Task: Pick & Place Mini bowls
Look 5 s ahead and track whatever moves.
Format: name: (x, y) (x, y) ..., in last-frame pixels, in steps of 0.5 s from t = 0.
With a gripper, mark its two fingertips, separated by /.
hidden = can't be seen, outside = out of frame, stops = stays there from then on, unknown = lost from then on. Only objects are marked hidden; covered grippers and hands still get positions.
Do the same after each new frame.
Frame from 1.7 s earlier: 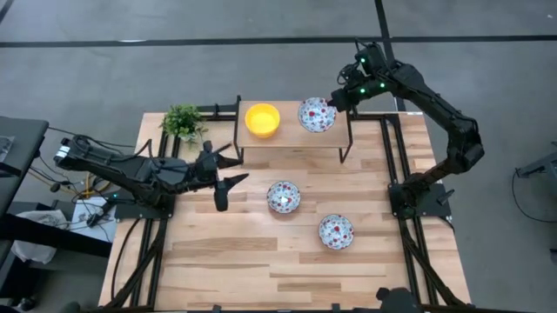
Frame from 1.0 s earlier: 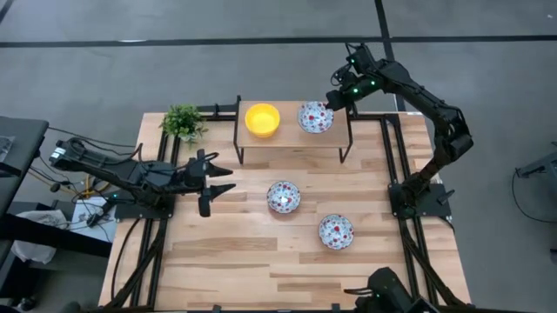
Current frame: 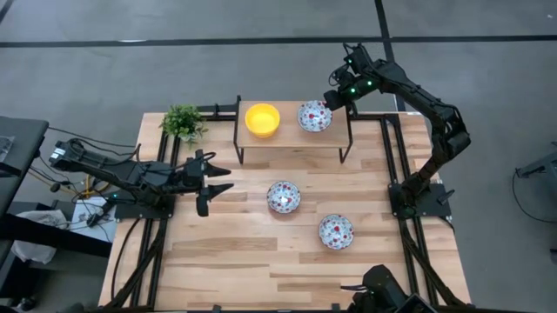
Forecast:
robot's right gripper: (325, 106)/(325, 106) (324, 107)/(324, 107) (323, 108)/(323, 108) (323, 108)/(323, 108) (323, 108)/(324, 108) (323, 108)/(326, 107) (326, 111)/(330, 109) (329, 108)/(334, 107) (344, 113)/(348, 111) (359, 159)/(363, 155) (357, 203)/(361, 199)

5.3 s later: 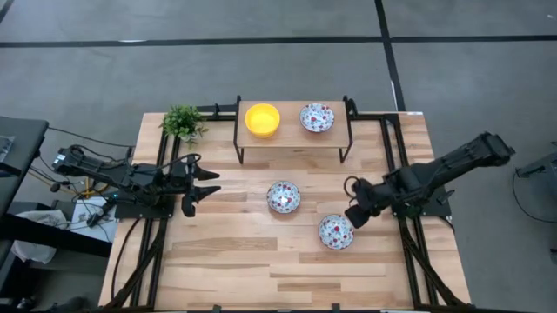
floral patterned mini bowl: (336, 232) (336, 232) (336, 232) (336, 232) (336, 231) (335, 230) (332, 226) (326, 211) (327, 185) (358, 176) (363, 176)
robot's right gripper: (352, 220)/(357, 216) (352, 222)/(357, 220) (349, 224)/(353, 222) (349, 224)/(352, 223) (349, 224)/(351, 223) (349, 222)/(349, 222) (345, 221)/(345, 221) (340, 206)/(340, 206) (336, 173)/(336, 173) (338, 163)/(338, 163) (359, 176)/(359, 176)

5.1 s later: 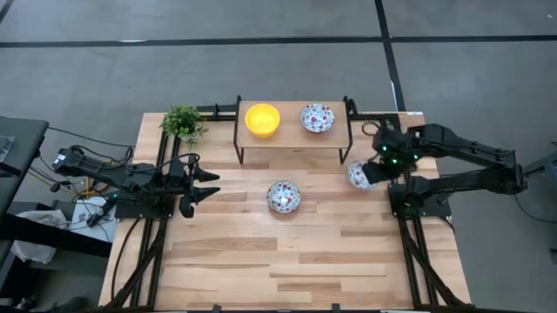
robot's right gripper: (374, 181)/(374, 181) (381, 180)/(384, 179) (376, 175)/(382, 176) (374, 175)/(382, 178) (369, 186)/(376, 191) (359, 186)/(364, 191) (356, 186)/(361, 191) (366, 186)/(371, 191) (361, 186)/(365, 191) (366, 189)/(370, 193) (368, 190)/(368, 191)

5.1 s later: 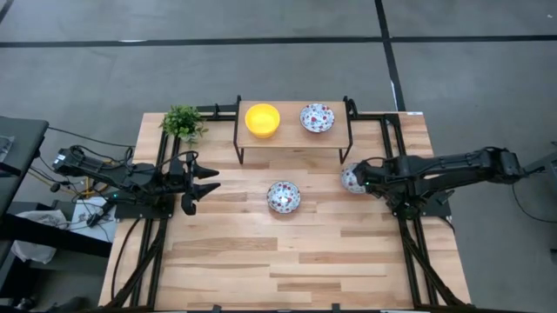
floral patterned mini bowl: (357, 178) (354, 195) (351, 203) (331, 198) (326, 158) (320, 118) (316, 104) (318, 104) (317, 107) (317, 108) (323, 108)
robot's right gripper: (367, 191)/(368, 191) (369, 202)/(369, 202) (366, 208)/(366, 208) (345, 202)/(345, 202) (339, 151)/(339, 151) (334, 114)/(334, 114) (329, 104)/(329, 104) (332, 105)/(332, 105) (331, 107)/(331, 107) (329, 110)/(329, 110) (339, 112)/(339, 112)

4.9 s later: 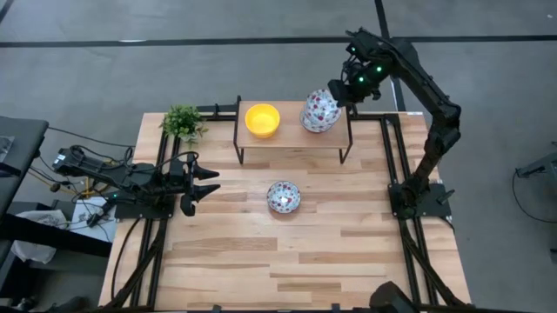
floral patterned mini bowl: (323, 106) (325, 115) (319, 115) (320, 114) (320, 112) (317, 114) stops
robot's right gripper: (337, 107)/(337, 107) (343, 116)/(343, 116) (333, 115)/(333, 115) (333, 113)/(333, 113) (333, 111)/(333, 111) (330, 113)/(330, 113) (331, 115)/(332, 115) (330, 115)/(333, 115) (332, 103)/(336, 103) (331, 105)/(332, 105) (330, 112)/(330, 112)

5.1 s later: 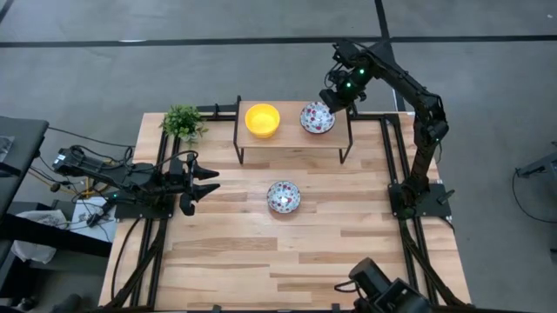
robot's right gripper: (330, 113)/(330, 113) (330, 110)/(330, 110) (331, 109)/(331, 109) (331, 110)/(331, 110) (332, 109)/(332, 109) (330, 109)/(330, 109) (319, 96)/(319, 96) (308, 100)/(308, 100) (309, 102)/(309, 102) (311, 120)/(311, 120) (308, 185)/(308, 185)

